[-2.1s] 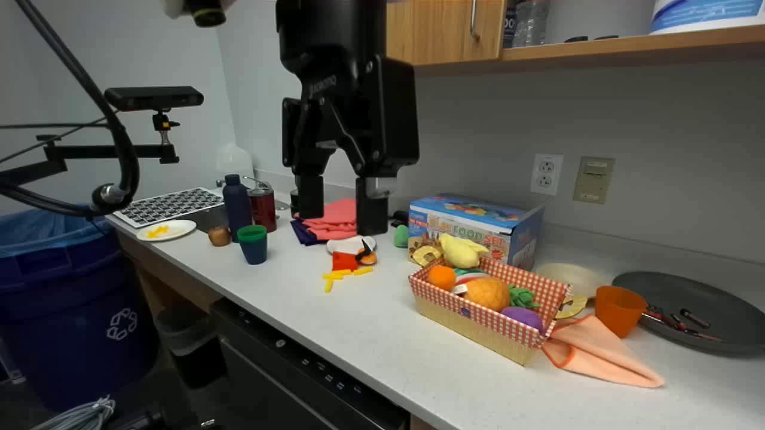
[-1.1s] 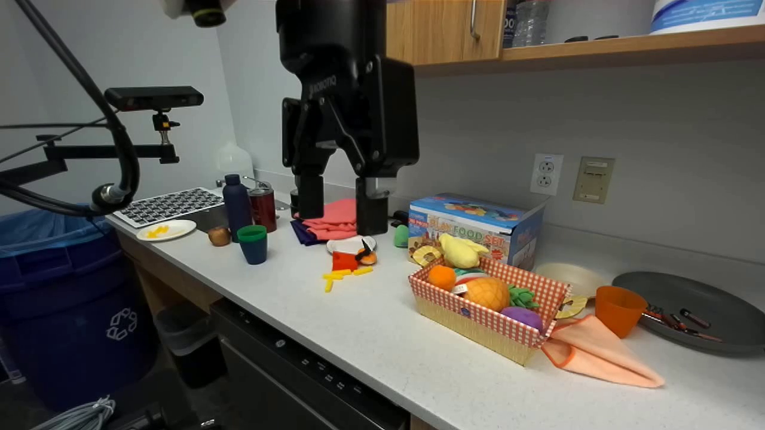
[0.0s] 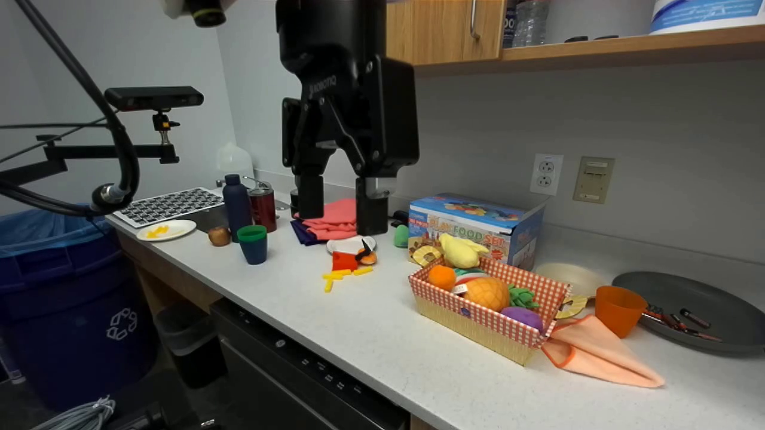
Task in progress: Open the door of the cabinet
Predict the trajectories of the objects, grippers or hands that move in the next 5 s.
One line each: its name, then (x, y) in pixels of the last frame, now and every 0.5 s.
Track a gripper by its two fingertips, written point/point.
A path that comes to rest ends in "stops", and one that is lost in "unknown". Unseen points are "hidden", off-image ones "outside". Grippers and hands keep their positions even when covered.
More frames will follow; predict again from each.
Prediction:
gripper: (371, 233)/(315, 220) (371, 233)/(315, 220) (371, 233)/(315, 220) (371, 233)/(315, 220) (371, 234)/(315, 220) (384, 204)/(324, 196) (492, 54)/(389, 94) outside/(404, 60) outside/(448, 19) outside outside

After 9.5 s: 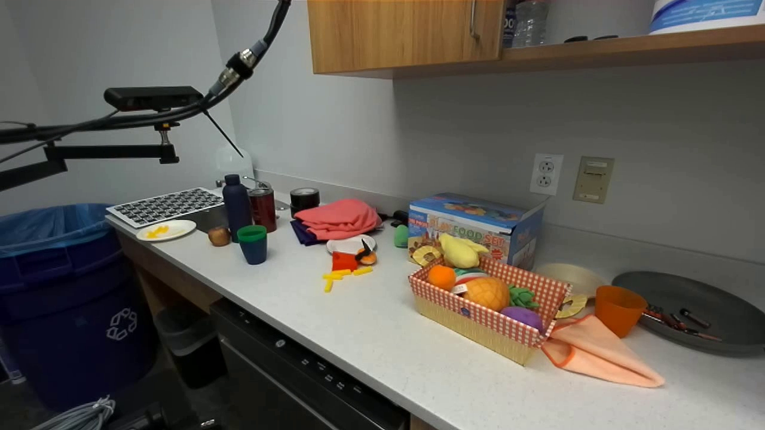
gripper: outside outside outside outside outside outside outside (575, 5)/outside (564, 3)/outside (562, 3)/outside outside

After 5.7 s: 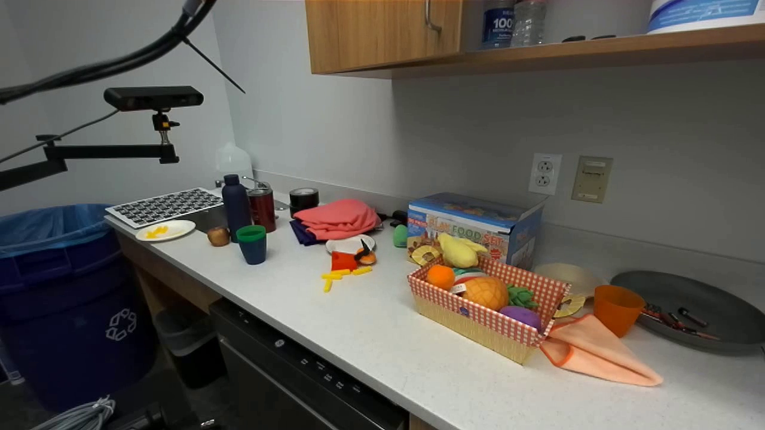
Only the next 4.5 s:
wooden cabinet door: (382, 31) (333, 30) (283, 30) (228, 31) (205, 33) stops

